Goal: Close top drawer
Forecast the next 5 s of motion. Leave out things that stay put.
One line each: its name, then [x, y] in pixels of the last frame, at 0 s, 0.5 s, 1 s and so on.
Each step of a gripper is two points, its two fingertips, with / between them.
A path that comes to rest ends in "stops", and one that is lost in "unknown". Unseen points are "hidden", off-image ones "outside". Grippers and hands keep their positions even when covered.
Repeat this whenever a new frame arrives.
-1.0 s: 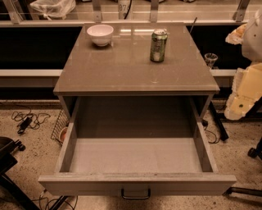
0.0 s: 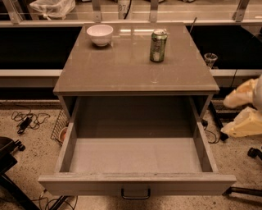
grey drawer with black handle: [136, 147] [136, 147] [136, 147] [136, 147] [136, 147] [136, 147] [135, 141] [135, 131] [135, 122] [135, 101] [135, 101]
robot gripper with yellow fingers: [225, 103]/[222, 131] [223, 143]/[221, 159] [221, 182]/[221, 186] [217, 185]/[216, 189] [204, 194]/[204, 198] [195, 196]/[195, 201] [183, 188]/[183, 192] [174, 177]/[174, 181] [171, 169]/[171, 173] [161, 152]/[161, 156] [159, 144]/[160, 148]

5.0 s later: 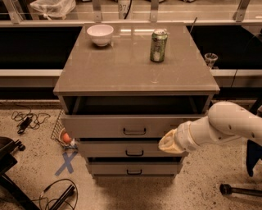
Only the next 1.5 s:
robot gripper with yellow fingers: [159, 144]/[160, 148] [158, 130]/[159, 133] [159, 124]/[159, 127] [160, 123]/[160, 126]

